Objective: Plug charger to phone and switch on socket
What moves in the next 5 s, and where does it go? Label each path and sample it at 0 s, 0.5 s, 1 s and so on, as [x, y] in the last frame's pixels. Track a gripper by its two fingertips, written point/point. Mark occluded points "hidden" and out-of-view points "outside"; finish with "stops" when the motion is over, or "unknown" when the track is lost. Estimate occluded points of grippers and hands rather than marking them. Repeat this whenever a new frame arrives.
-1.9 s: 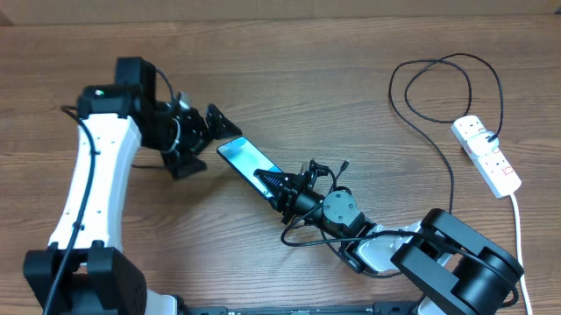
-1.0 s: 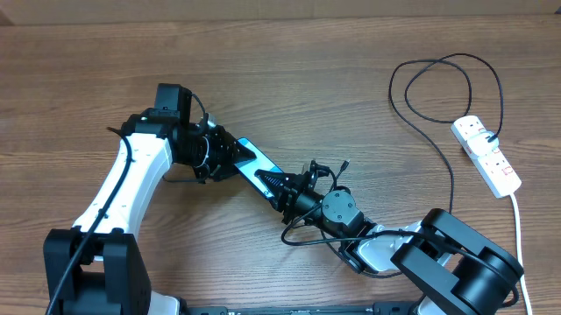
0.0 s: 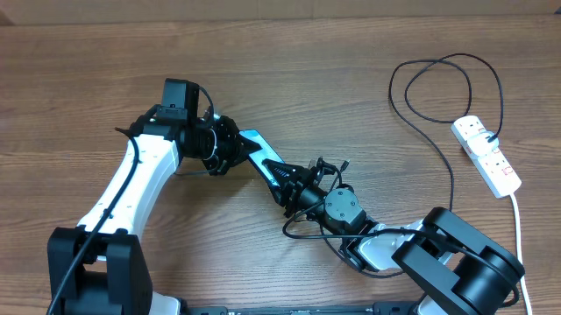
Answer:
Galaxy smartphone: [263, 161] [255, 156] [243, 166] [237, 173] [237, 173] [237, 173] [237, 173] [237, 173] [237, 171] stops
robot's left gripper: [257, 150]/[257, 150] [252, 135]/[252, 135] [234, 155]/[234, 155] [231, 162]/[231, 162] [231, 162]/[231, 162] [231, 162]/[231, 162] [231, 162]/[231, 162] [231, 162]/[231, 161] [232, 160]/[232, 160] stops
robot's right gripper: [265, 165]/[264, 169] [259, 170]/[256, 190] [259, 179]/[274, 199] [299, 176]/[321, 197] [319, 160]/[350, 180] [340, 166]/[367, 181] [340, 163]/[356, 171] [347, 173]/[352, 175] [349, 170]/[350, 170] [345, 184]/[345, 184] [358, 194]/[358, 194]

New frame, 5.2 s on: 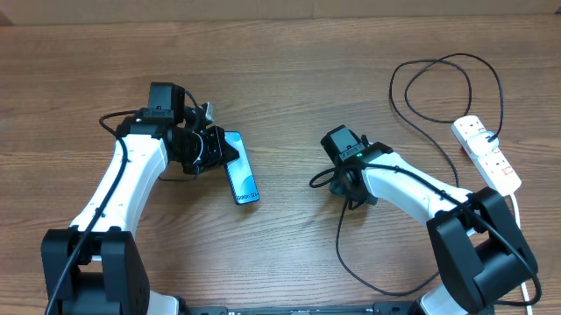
Galaxy smartphone: [240, 168] [240, 168] [240, 168] [240, 168] [244, 162] [246, 138] [241, 118] [242, 121] stops
black charger cable: [440, 150] [440, 150] [441, 150] [441, 150] [440, 150] [435, 149] [425, 146] [421, 144] stops
robot's left gripper: [235, 156]/[235, 156] [235, 156]/[235, 156] [235, 156]/[235, 156] [235, 156]/[235, 156] [235, 156]/[235, 156] [247, 119]/[247, 119] [238, 106]/[238, 106] stops
robot's right gripper: [353, 191]/[353, 191] [347, 189]/[354, 191] [329, 184]/[367, 196] [339, 192]/[356, 198] [346, 190]/[346, 190] [301, 207]/[301, 207] [263, 197]/[263, 197] [259, 184]/[259, 184] [263, 178]/[263, 178] stops

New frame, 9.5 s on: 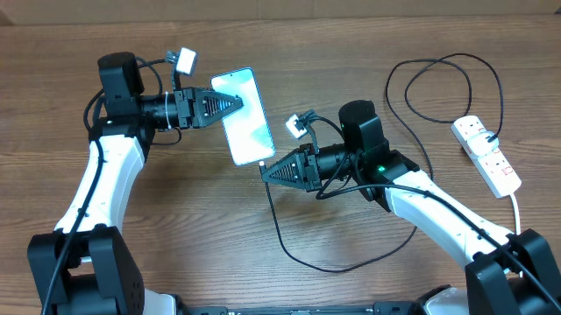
Galaxy smartphone: [244, 116] [246, 117] [248, 117] [249, 117] [249, 117] [248, 117] [248, 116] [249, 114] [251, 111] [254, 111] [259, 119]
robot's left gripper: [240, 104]/[240, 104] [240, 104]/[240, 104] [240, 104]/[240, 104] [247, 105]/[247, 105] [247, 105]/[247, 105] [246, 105]/[246, 105] [246, 104]/[246, 104] [247, 103]/[247, 103] [248, 103]/[248, 103] [253, 106]/[253, 106] [262, 117]/[262, 117]
robot's right gripper: [265, 175]/[265, 175] [265, 175]/[265, 175] [265, 175]/[265, 175] [265, 176]/[265, 175] [265, 175]/[265, 175] [264, 173]/[264, 173] [264, 170]/[264, 170] [264, 169]/[264, 169] [274, 158]/[274, 158] [274, 161]/[274, 161] [275, 166]/[275, 166]

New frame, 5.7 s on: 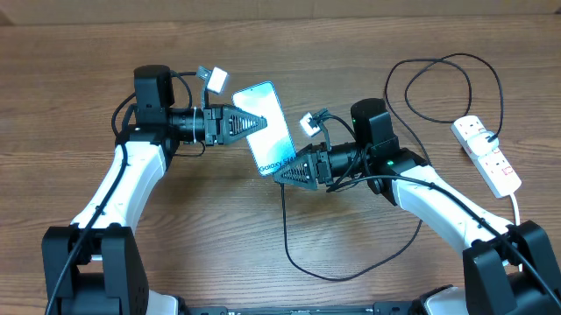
Galaxy smartphone: [265, 129] [256, 136] [262, 148] [254, 143] [252, 142] [253, 143] [253, 143] [253, 143] [253, 145] [253, 152] [260, 157]
robot's left gripper: [264, 123]/[264, 123] [255, 131]/[255, 131] [260, 142]/[261, 142] [248, 135]/[248, 135] [249, 135]/[249, 135] [251, 136]/[251, 136] [251, 136]/[251, 136] [251, 136]/[251, 136] [251, 139]/[251, 139] [253, 148]/[253, 148] [261, 154]/[261, 154]
robot's right gripper: [276, 176]/[280, 168] [281, 175]/[303, 171] [294, 187]/[319, 186] [300, 198]/[316, 192] [288, 203]/[292, 194] [278, 206]/[282, 201] [276, 204]/[282, 199] [273, 205]/[275, 203] [275, 203]/[275, 203] [275, 205]/[275, 205] [276, 209]/[276, 209]

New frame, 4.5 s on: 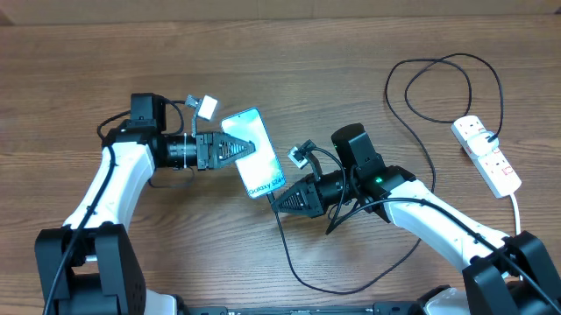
Galaxy smartphone: [253, 152] [260, 157] [259, 156] [257, 152] [256, 151] [268, 167] [268, 176] [272, 173] [277, 175] [279, 182] [282, 190]
robot's left gripper: [253, 148]/[253, 148] [261, 154]/[261, 154] [263, 155]/[263, 155] [263, 156]/[263, 156] [264, 158]/[264, 158] [276, 174]/[276, 174] [273, 180]/[273, 180] [276, 181]/[276, 181] [282, 186]/[283, 186] [287, 196]/[288, 196] [284, 196]/[287, 195]
robot's right gripper: [275, 205]/[275, 205] [276, 209]/[276, 209] [273, 205]/[273, 205] [270, 201]/[270, 201] [270, 201]/[270, 201] [269, 190]/[272, 188] [285, 174]/[297, 174] [299, 172]/[317, 178] [292, 187]/[313, 194] [292, 187]/[317, 193] [294, 188]/[320, 195]

